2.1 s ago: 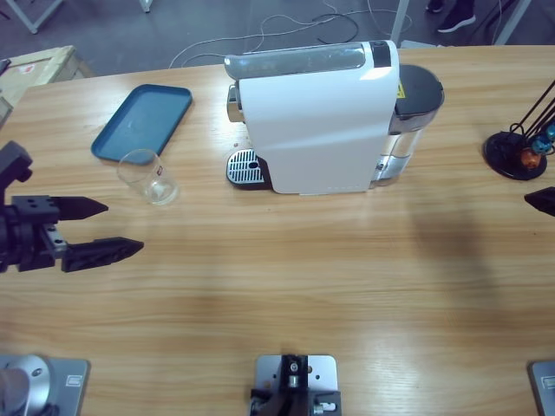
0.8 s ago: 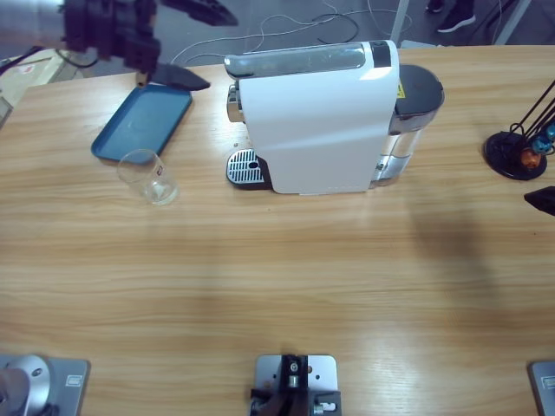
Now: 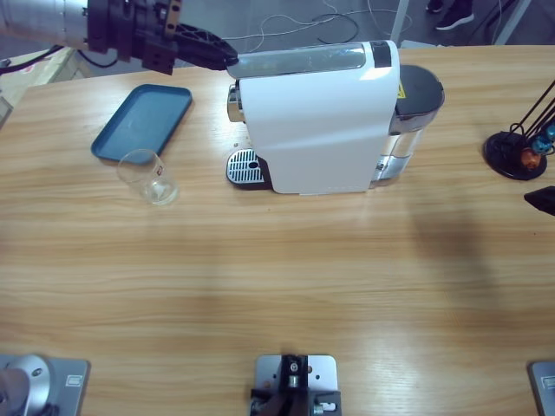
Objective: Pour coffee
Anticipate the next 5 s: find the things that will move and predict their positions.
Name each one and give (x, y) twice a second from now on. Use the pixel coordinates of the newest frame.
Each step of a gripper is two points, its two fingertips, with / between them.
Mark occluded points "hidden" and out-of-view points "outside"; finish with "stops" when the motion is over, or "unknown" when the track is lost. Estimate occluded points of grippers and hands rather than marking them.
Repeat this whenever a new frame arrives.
chrome coffee machine lid: (295, 60) (358, 26) stops
left gripper: (238, 56)/(232, 64) outside outside (137, 141)/(181, 184) (141, 143)/(185, 186) (142, 146)/(186, 189) (143, 148)/(186, 192) (143, 150)/(186, 194) (143, 152)/(186, 196) (145, 155)/(187, 200) (146, 157)/(188, 201)
right gripper: (524, 197)/(553, 157) (530, 187)/(553, 147) outside outside outside outside outside outside outside outside outside

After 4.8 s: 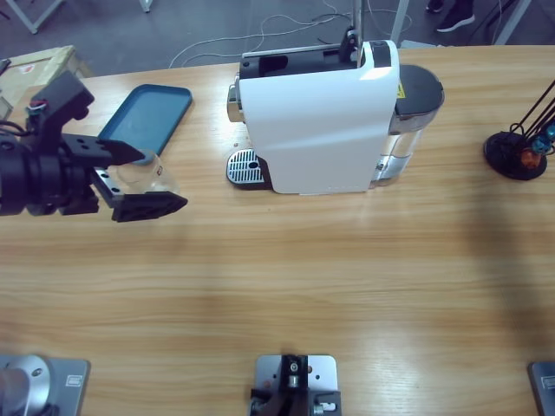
purple coffee capsule: hidden hidden hidden hidden hidden hidden (222, 19) (252, 37) (261, 51) hidden hidden
left gripper: (146, 157)/(188, 201) (146, 158)/(188, 202) (146, 160)/(187, 205) (148, 162)/(190, 207) (132, 153)/(175, 197) (116, 144)/(161, 188) (103, 139)/(150, 183) (104, 144)/(150, 187) (105, 147)/(151, 191) (107, 153)/(151, 197) (108, 156)/(152, 200)
right gripper: outside outside outside outside outside outside (233, 38)/(231, 15) (257, 53)/(257, 31) (265, 68)/(266, 45) (269, 76)/(270, 46) (316, 88)/(330, 51)

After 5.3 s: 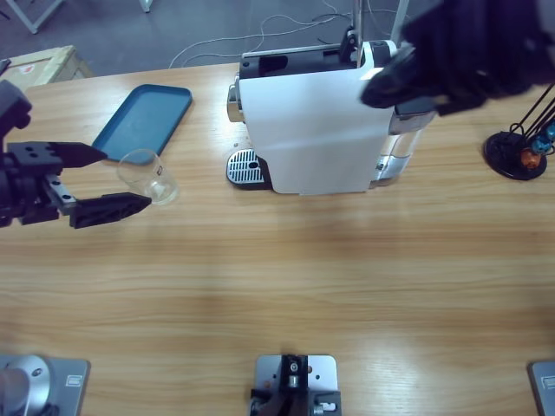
clear glass cup: (148, 177) (148, 177) (148, 177) (148, 177) (148, 177) (148, 177) (148, 177) (148, 177) (147, 177) (156, 159) (168, 142)
chrome coffee machine lid: (358, 26) (357, 26) (343, 26) (300, 34) (291, 49) (293, 55) (294, 61) stops
left gripper: (108, 156)/(152, 200) (109, 155)/(153, 200) (108, 156)/(152, 201) (106, 156)/(150, 201) (106, 156)/(150, 201) (94, 158)/(141, 196) (81, 163)/(131, 191) (94, 194)/(142, 205) (118, 173)/(162, 183) (129, 169)/(159, 178) (128, 143)/(153, 153)
right gripper: (362, 99)/(390, 61) outside outside outside (263, 53)/(262, 44) (270, 57)/(269, 46) (287, 66)/(291, 52) (432, 179)/(493, 129) (457, 203)/(518, 154) (461, 211)/(521, 163) (469, 202)/(531, 155)

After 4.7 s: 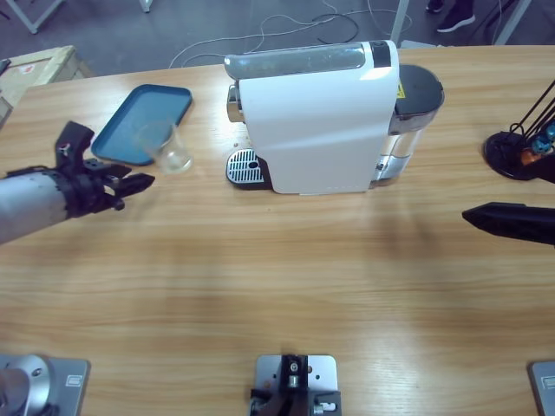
clear glass cup: (163, 146) (172, 139) (177, 135) (178, 135) (178, 136) (179, 137) (179, 138) (193, 143) (210, 148) (225, 151) (235, 152)
left gripper: (132, 169)/(155, 178) (126, 126)/(151, 136) (126, 104)/(156, 117) (137, 113)/(176, 130) (145, 118)/(184, 135) (153, 122)/(189, 139) (161, 126)/(194, 142) (183, 129)/(208, 152) (208, 131)/(224, 164) (228, 132)/(239, 167) (219, 121)/(233, 159)
right gripper: (461, 214)/(522, 167) (474, 193)/(537, 147) (475, 183)/(539, 137) (458, 189)/(520, 143) (450, 190)/(512, 145) (445, 190)/(508, 146) (440, 191)/(503, 147) outside outside outside outside

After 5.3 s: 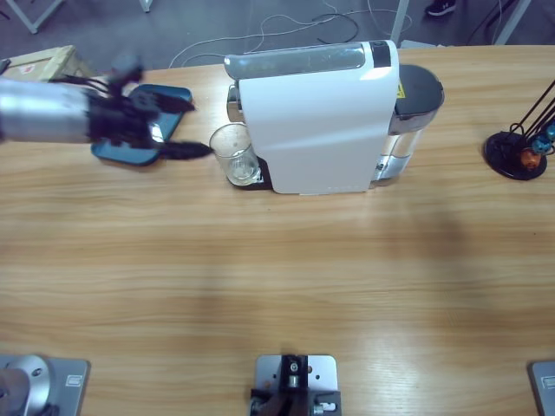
left gripper: (195, 107)/(213, 151) (141, 125)/(175, 167) (132, 131)/(167, 174) (135, 140)/(170, 182) (139, 143)/(173, 185) (140, 145)/(175, 187) stops
right gripper: outside outside outside (381, 16)/(382, 11) (376, 35)/(376, 30) (377, 40)/(377, 35) (377, 44)/(377, 39) (372, 27)/(372, 21) (355, 18)/(354, 13) (347, 30)/(347, 25) (351, 36)/(351, 31)

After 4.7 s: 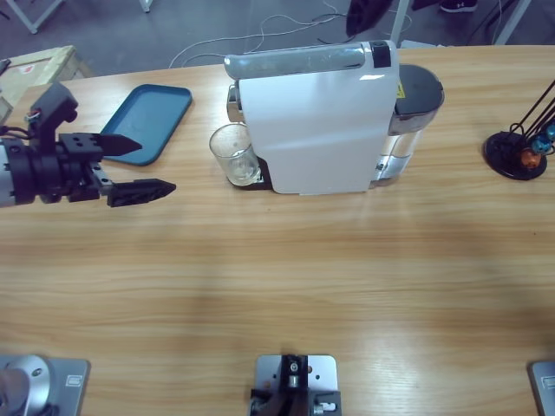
left gripper: (142, 146)/(176, 186) (142, 146)/(176, 186) (142, 146)/(176, 186) (141, 146)/(175, 185) (140, 145)/(175, 184) (140, 144)/(174, 183) (140, 144)/(174, 183) (140, 145)/(174, 184) (160, 144)/(191, 185) (197, 133)/(221, 173) (220, 126)/(244, 165)
right gripper: (348, 36)/(348, 31) (353, 36)/(353, 30) (360, 38)/(359, 33) (392, 85)/(411, 65) (424, 132)/(462, 97) (450, 169)/(504, 122) (449, 176)/(503, 129) (450, 181)/(504, 135) (458, 201)/(511, 153) (465, 217)/(515, 168) (466, 222)/(515, 173)

